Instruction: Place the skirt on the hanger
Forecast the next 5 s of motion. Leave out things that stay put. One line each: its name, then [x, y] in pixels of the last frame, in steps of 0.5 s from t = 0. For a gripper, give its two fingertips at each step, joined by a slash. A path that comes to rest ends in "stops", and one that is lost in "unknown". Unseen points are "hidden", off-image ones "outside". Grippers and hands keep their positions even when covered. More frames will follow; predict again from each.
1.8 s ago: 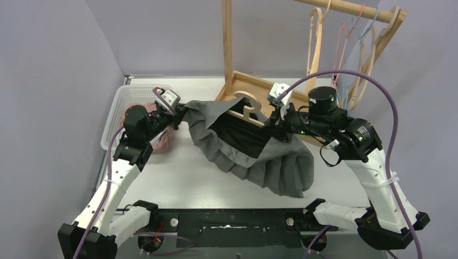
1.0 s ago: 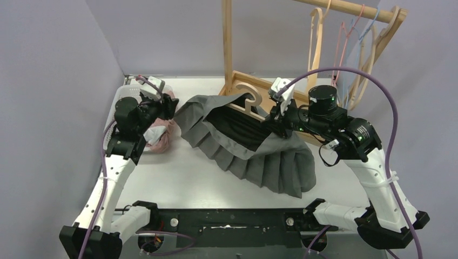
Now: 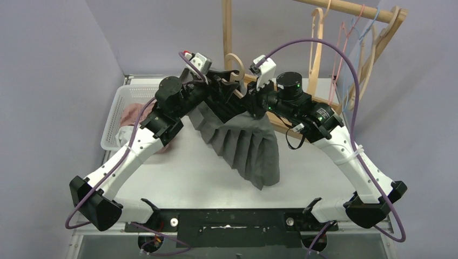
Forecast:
grey pleated skirt: [236, 128] [237, 127] [239, 128] [239, 128] [235, 126] [232, 124] [228, 118] [223, 109] [237, 84] [256, 61] [263, 50]
wooden hanger with wide hook: [235, 86] [235, 85] [236, 87] [235, 89] [234, 87] [232, 85] [230, 79] [226, 70] [243, 42] [262, 19] [269, 9]
robot's left gripper: [225, 74]/[236, 82] [233, 75]/[238, 79] [237, 79]/[239, 80] [242, 85]/[243, 87] [242, 86]/[243, 89] [241, 84]/[241, 86] [226, 66]/[232, 74] [187, 49]/[202, 58] [164, 73]/[180, 80] [174, 108]/[188, 112] [173, 109]/[187, 113]
robot's right gripper: [241, 100]/[241, 100] [240, 100]/[241, 100] [238, 99]/[252, 92] [247, 95]/[255, 94] [233, 101]/[240, 102] [231, 104]/[232, 104] [226, 89]/[227, 90] [226, 82]/[227, 83] [242, 54]/[244, 56] [261, 25]/[262, 27] [260, 15]/[261, 18]

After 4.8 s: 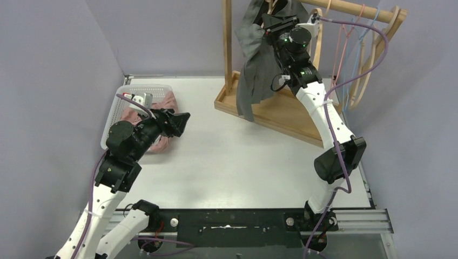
grey pleated skirt: [265, 52] [260, 49] [255, 47] [253, 50] stops
wooden hanger with wide hook: [271, 9] [266, 9] [262, 9] [261, 11] stops
white skirt: [143, 136] [143, 136] [143, 136] [143, 136] [143, 136] [143, 136] [139, 131] [134, 120] [169, 126] [213, 149] [210, 170]
robot's left gripper: [174, 109]/[187, 113] [172, 109]/[186, 112] [170, 109]/[184, 111] [165, 111]/[185, 113] [157, 114]/[178, 113] [146, 140]/[161, 132] [153, 130]/[153, 130] [118, 95]/[118, 95] [151, 63]/[151, 63] [178, 141]/[186, 139] [176, 151]/[185, 147]
robot's right gripper: [264, 16]/[265, 19] [256, 14]/[257, 17] [250, 14]/[251, 18] [243, 16]/[251, 26] [231, 36]/[245, 41] [219, 120]/[233, 112] [229, 119]/[242, 113] [232, 116]/[246, 111] [246, 109]/[261, 109] [258, 124]/[275, 126] [229, 166]/[242, 161]

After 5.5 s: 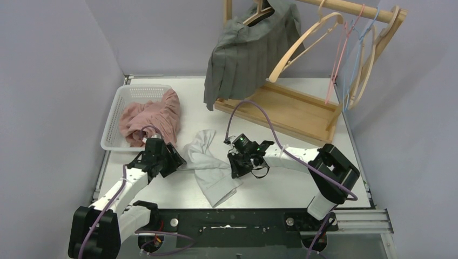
white skirt: [210, 170] [216, 162] [216, 134] [215, 160] [214, 173] [214, 172] [217, 169] [221, 165] stops
robot's left gripper: [176, 168]/[184, 162] [180, 162]/[180, 162] [176, 99]/[176, 99] [171, 144]/[175, 142] [164, 150]/[173, 145] [189, 142]/[195, 140] [193, 144]/[197, 143] [191, 131]/[197, 130] [179, 113]/[187, 112] [173, 110]/[183, 109] [175, 110]/[185, 110]
robot's right gripper: [235, 176]/[235, 176] [240, 171]/[241, 171] [264, 123]/[265, 123] [244, 183]/[248, 178] [240, 169]/[254, 163] [258, 161]/[269, 161] [264, 148]/[265, 148] [251, 140]/[264, 137] [243, 133]/[259, 127] [305, 75]/[324, 82] [348, 73]/[358, 77]

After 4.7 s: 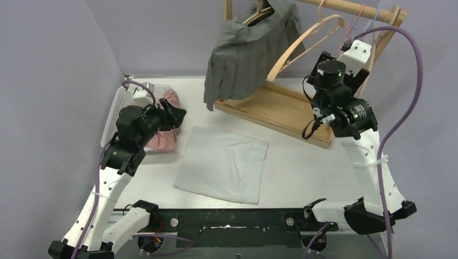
blue wire hanger: [354, 63] [354, 63] [354, 60] [355, 61] [355, 68] [336, 104] [313, 138] [280, 149] [247, 147] [231, 144] [224, 143]
robot's left gripper: [174, 111]/[184, 110] [176, 110]/[185, 109] [177, 109]/[186, 108] [177, 109]/[186, 108] [176, 110]/[185, 109] [176, 121]/[189, 119] [186, 132]/[197, 129] [199, 133]/[211, 130] [213, 135]/[224, 131] [212, 133]/[224, 129] [208, 125]/[218, 121]
robot's right gripper: [325, 72]/[345, 81] [347, 70]/[355, 73] [344, 69]/[351, 71] [347, 63]/[347, 63] [352, 70]/[353, 70] [331, 120]/[331, 120] [308, 149]/[308, 149] [277, 155]/[277, 155] [241, 156]/[241, 156] [228, 152]/[228, 152] [221, 153]/[221, 153]

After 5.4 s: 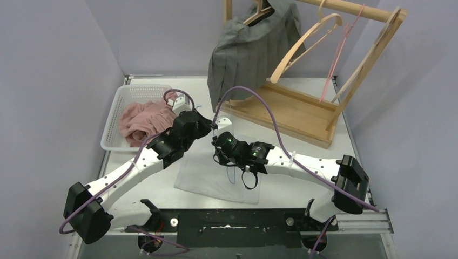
white skirt: [221, 165] [221, 165] [221, 165] [221, 165] [221, 165] [222, 165] [223, 165] [233, 167] [242, 169] stops
blue wire hanger: [223, 143] [223, 147] [251, 164] [261, 171] [258, 174] [255, 174] [253, 174] [248, 171] [243, 167] [239, 163] [234, 158]
robot's left gripper: [209, 121]/[209, 121] [210, 129]/[210, 129] [238, 145]/[238, 145] [248, 152]/[248, 152] [242, 159]/[242, 159] [241, 159]/[241, 159] [238, 159]/[238, 159] [235, 156]/[235, 156] [226, 154]/[226, 154] [221, 151]/[221, 151] [223, 143]/[223, 143]
robot's right gripper: [218, 153]/[218, 153] [230, 139]/[240, 137] [263, 147]/[266, 148] [268, 155]/[274, 157] [257, 169]/[266, 171] [255, 169]/[262, 171] [259, 168]/[259, 168] [272, 167]/[272, 167] [280, 172]/[280, 172] [272, 169]/[280, 171] [262, 159]/[275, 161]

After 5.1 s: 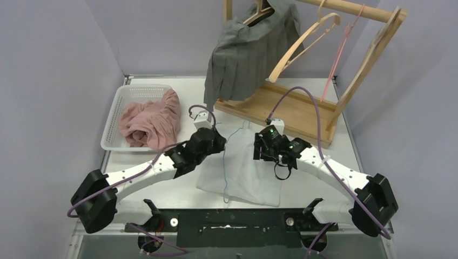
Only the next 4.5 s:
white skirt: [241, 168] [231, 166] [209, 163] [212, 173] [210, 174] [210, 167] [217, 154] [218, 161] [219, 180] [218, 184]
blue wire hanger: [233, 157] [220, 148] [206, 147] [208, 155] [211, 153] [217, 143] [225, 136] [230, 144] [234, 154] [234, 152]
robot's left gripper: [223, 139]/[224, 139] [214, 129]/[214, 129] [204, 126]/[204, 126] [207, 138]/[207, 138] [209, 141]/[209, 141] [201, 133]/[210, 148] [176, 130]/[189, 148] [177, 136]/[188, 154] [191, 144]/[197, 159] [202, 162]/[202, 162]
robot's right gripper: [257, 155]/[270, 155] [234, 151]/[244, 142] [220, 135]/[228, 118] [218, 143]/[223, 125] [216, 144]/[217, 134] [223, 137]/[223, 137] [235, 135]/[236, 134] [241, 141]/[241, 141] [242, 151]/[242, 151] [244, 151]/[244, 150]

